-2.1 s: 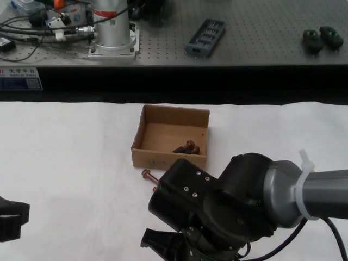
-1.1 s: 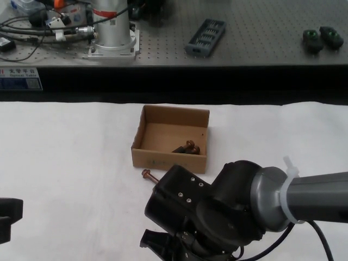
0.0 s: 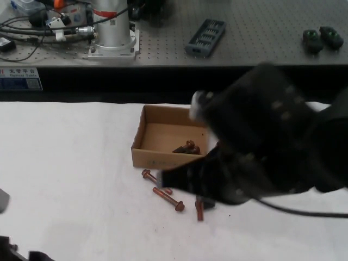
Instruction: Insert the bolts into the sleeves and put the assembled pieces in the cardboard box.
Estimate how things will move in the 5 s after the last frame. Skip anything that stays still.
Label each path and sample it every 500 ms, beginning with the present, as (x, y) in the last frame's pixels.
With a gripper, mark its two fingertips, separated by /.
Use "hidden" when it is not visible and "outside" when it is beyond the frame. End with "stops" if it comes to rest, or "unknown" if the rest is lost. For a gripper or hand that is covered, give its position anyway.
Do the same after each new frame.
copper bolt: (199, 199) (229, 202) (260, 204) (283, 203) (295, 197) (304, 191) stops
robot's left gripper: (37, 254)/(57, 255) outside outside outside outside outside outside outside outside outside outside
robot's right gripper: (197, 181)/(201, 181) (264, 135)/(268, 136) (272, 189)/(275, 189) (293, 183)/(297, 183) (305, 181)/(309, 181) stops

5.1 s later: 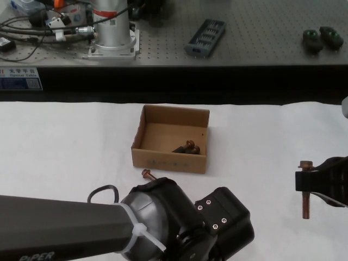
copper bolt: (306, 189) (314, 177) (283, 158) (240, 158) (210, 200) (203, 211) (202, 213) (201, 215) (199, 210) (198, 205) (197, 203)
black sleeve: hidden hidden (169, 232) (151, 255) (171, 259) (180, 257) (185, 253) (191, 250) (192, 246) (196, 245) (195, 242)
robot's left gripper: outside (197, 259)/outside (172, 234)/(182, 236) outside outside outside outside (188, 256)/outside (189, 255)/outside (193, 252)/(199, 260) (195, 248)/(201, 255)
robot's right gripper: (307, 178)/(311, 178) (317, 168)/(321, 169) (285, 149)/(287, 149) (236, 166)/(238, 166) (203, 199)/(205, 198) (200, 204)/(202, 203) (201, 214)/(203, 212) (199, 206)/(201, 204) (197, 201)/(199, 199) (196, 194)/(198, 193) (196, 193)/(198, 192)

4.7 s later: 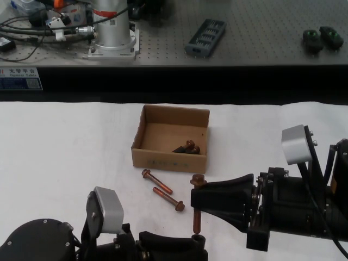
copper bolt: (197, 203) (197, 203) (196, 202) (202, 220) (204, 208) (200, 196) (185, 169) (160, 126) (158, 131) (162, 128) (164, 128)
black sleeve: (198, 245) (192, 239) (194, 235) (199, 234) (203, 217) (200, 198) (186, 164) (161, 122) (160, 126) (164, 123) (166, 123)
robot's left gripper: (197, 252)/(202, 260) (192, 247)/(199, 254) (193, 241)/(200, 249) (196, 239)/(202, 247) (204, 225)/(210, 232) (192, 192)/(199, 197) (194, 169)/(202, 173) (148, 113)/(156, 115) (159, 135)/(165, 138) (163, 126)/(170, 129) (165, 123)/(171, 126)
robot's right gripper: (196, 194)/(198, 193) (196, 193)/(198, 192) (196, 192)/(198, 190) (202, 213)/(203, 211) (198, 210)/(204, 201) (223, 165)/(228, 161) (224, 187)/(226, 187) (226, 207)/(226, 207) (239, 196)/(240, 196) (240, 169)/(241, 169) (242, 184)/(243, 184)

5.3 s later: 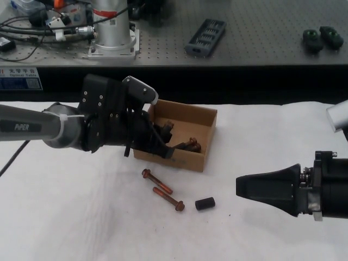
copper bolt: (164, 136) (160, 142) (160, 142) (163, 148) (163, 148) (163, 148) (163, 148) (163, 148) hidden hidden hidden
black sleeve: (166, 132) (163, 139) (162, 139) (164, 148) (164, 148) (164, 148) (164, 148) (164, 148) hidden hidden hidden
robot's left gripper: (165, 134)/(171, 138) (161, 142)/(166, 146) (160, 143)/(166, 147) (162, 119)/(177, 125) (146, 89)/(162, 99) (125, 96)/(138, 103) (63, 105)/(78, 108) (22, 115)/(38, 116) (16, 129)/(33, 130) (14, 127)/(31, 127) (14, 131)/(31, 131)
robot's right gripper: (242, 184)/(243, 184) (242, 184)/(243, 184) (242, 184)/(243, 184) (242, 185)/(243, 185) (245, 174)/(246, 174) (232, 187)/(237, 186) (209, 179)/(213, 179) (174, 171)/(179, 169) (167, 171)/(173, 168) (149, 178)/(154, 175) (149, 187)/(154, 183)

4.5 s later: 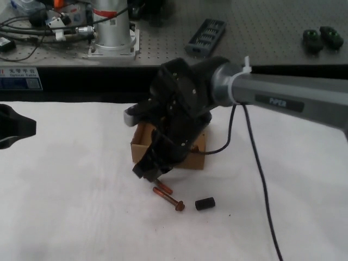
copper bolt: (157, 182) (159, 180) (159, 180) (159, 180) (160, 181) (160, 183) (162, 182) (160, 103) (209, 53) (262, 114) (309, 145)
robot's left gripper: (14, 127)/(31, 127) (14, 131)/(31, 131) (15, 131)/(32, 132) (22, 132)/(39, 133) (22, 132)/(39, 133) (22, 132)/(39, 133) (22, 132)/(39, 133) (45, 155)/(60, 155) (118, 164)/(129, 174) (182, 186)/(189, 201) (196, 200)/(202, 214)
robot's right gripper: (149, 178)/(154, 175) (149, 187)/(154, 183) (144, 169)/(149, 165) (154, 169)/(159, 165) (157, 175)/(162, 171) (163, 187)/(168, 182) (163, 184)/(165, 182) (156, 109)/(158, 108) (218, 41)/(221, 40) (270, 128)/(273, 126) (314, 147)/(317, 146)

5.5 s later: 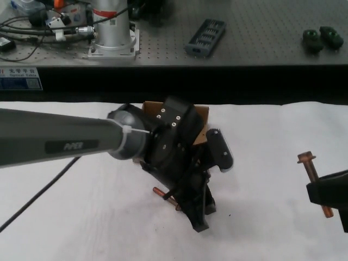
copper bolt: (317, 183) (328, 181) (336, 181) (338, 181) (311, 153) (239, 120) (188, 121) (162, 124) (158, 127) (155, 132) (146, 139)
black sleeve: (205, 204) (205, 204) (205, 206) (204, 208) (217, 155) (186, 164) (160, 161) (152, 168) (151, 181) (153, 188) (155, 190)
robot's left gripper: (209, 196)/(214, 211) (209, 203)/(211, 215) (203, 205)/(204, 217) (205, 205)/(206, 213) (220, 161)/(225, 166) (192, 150)/(198, 155) (163, 161)/(170, 165) (148, 167)/(155, 169) (148, 196)/(154, 200) (153, 193)/(158, 198) (153, 196)/(158, 201)
robot's right gripper: (321, 189)/(324, 187) (333, 184)/(336, 183) (340, 185)/(343, 184) (342, 185)/(345, 183) (319, 157)/(322, 156) (240, 122)/(242, 121) (190, 112)/(192, 111) (159, 128)/(161, 127) (158, 131)/(159, 130) (156, 134)/(157, 133) (146, 143)/(147, 143)

